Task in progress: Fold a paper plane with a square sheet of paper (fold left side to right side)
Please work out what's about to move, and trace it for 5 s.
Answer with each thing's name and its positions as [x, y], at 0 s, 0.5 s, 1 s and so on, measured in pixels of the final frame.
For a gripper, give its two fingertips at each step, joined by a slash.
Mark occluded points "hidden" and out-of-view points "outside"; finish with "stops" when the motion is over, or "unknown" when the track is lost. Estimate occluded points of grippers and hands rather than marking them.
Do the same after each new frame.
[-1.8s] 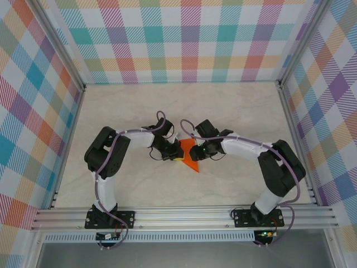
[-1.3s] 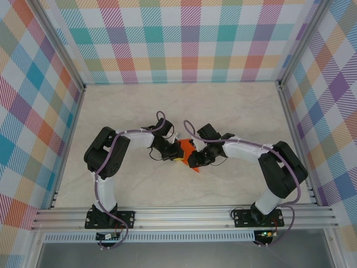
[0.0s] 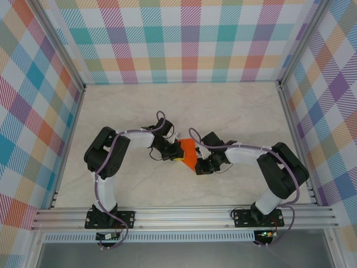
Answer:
robot's left gripper: [183, 159]/[183, 159] [183, 159]/[183, 159] [184, 159]/[184, 159] [189, 163]/[189, 163] [191, 167]/[191, 167] [187, 164]/[187, 164] [174, 156]/[174, 156] [164, 151]/[168, 149] [174, 154]/[180, 151] [178, 150]/[184, 147] [180, 145]/[185, 143]
robot's right gripper: [197, 174]/[198, 174] [197, 170]/[198, 170] [196, 171]/[196, 171] [196, 171]/[196, 171] [196, 171]/[196, 171] [197, 171]/[197, 171] [197, 171]/[197, 171] [197, 164]/[204, 163] [194, 161]/[204, 159] [185, 165]/[195, 158] [185, 165]/[194, 158]

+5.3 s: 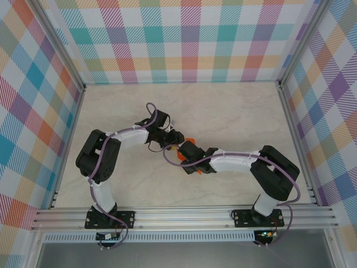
robot's left gripper: [180, 146]/[185, 143] [180, 146]/[185, 143] [177, 147]/[183, 144] [167, 146]/[175, 142] [166, 155]/[174, 151] [171, 156]/[178, 153] [179, 156]/[186, 153] [183, 156]/[189, 153] stops
robot's right gripper: [186, 165]/[195, 159] [189, 164]/[194, 160] [190, 164]/[193, 162] [191, 163]/[193, 162] [194, 163]/[195, 163] [194, 163]/[194, 163] [193, 163]/[194, 163] [193, 162]/[194, 162] [193, 163]/[194, 163] [193, 162]/[195, 162] [195, 156]/[198, 157]

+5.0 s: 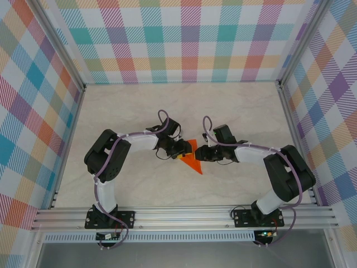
robot's left gripper: [185, 156]/[191, 153] [185, 156]/[191, 153] [185, 156]/[191, 153] [185, 156]/[191, 153] [185, 156]/[191, 153] [185, 156]/[191, 153] [185, 156]/[191, 154] [184, 156]/[190, 153] [192, 148]/[193, 148] [191, 151]/[193, 151] [189, 153]/[191, 152]

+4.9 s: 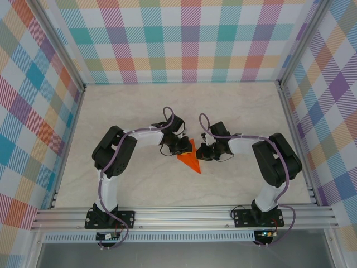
robot's right gripper: [196, 158]/[196, 158] [196, 153]/[199, 153] [191, 165]/[193, 165] [193, 166]/[195, 166] [194, 167]/[196, 167] [194, 167]/[197, 167] [196, 166]/[199, 166] [199, 169]/[203, 168] [198, 169]/[202, 168] stops

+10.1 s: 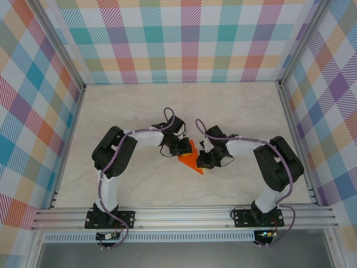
robot's left gripper: [189, 153]/[190, 153] [186, 150]/[187, 150] [175, 140]/[177, 139] [182, 145]/[183, 145] [194, 161]/[195, 161] [195, 160]/[196, 160] [195, 159]/[195, 159] [191, 153]/[192, 152] [176, 132]/[181, 130] [177, 146]/[183, 142] [187, 142]/[190, 140]
robot's right gripper: [197, 167]/[199, 168] [198, 168]/[199, 168] [198, 168]/[199, 168] [199, 168]/[199, 168] [199, 168]/[199, 168] [199, 168]/[199, 168] [199, 168]/[200, 168] [199, 167]/[200, 167] [197, 158]/[206, 158] [203, 157]/[220, 157] [205, 153]/[222, 153]

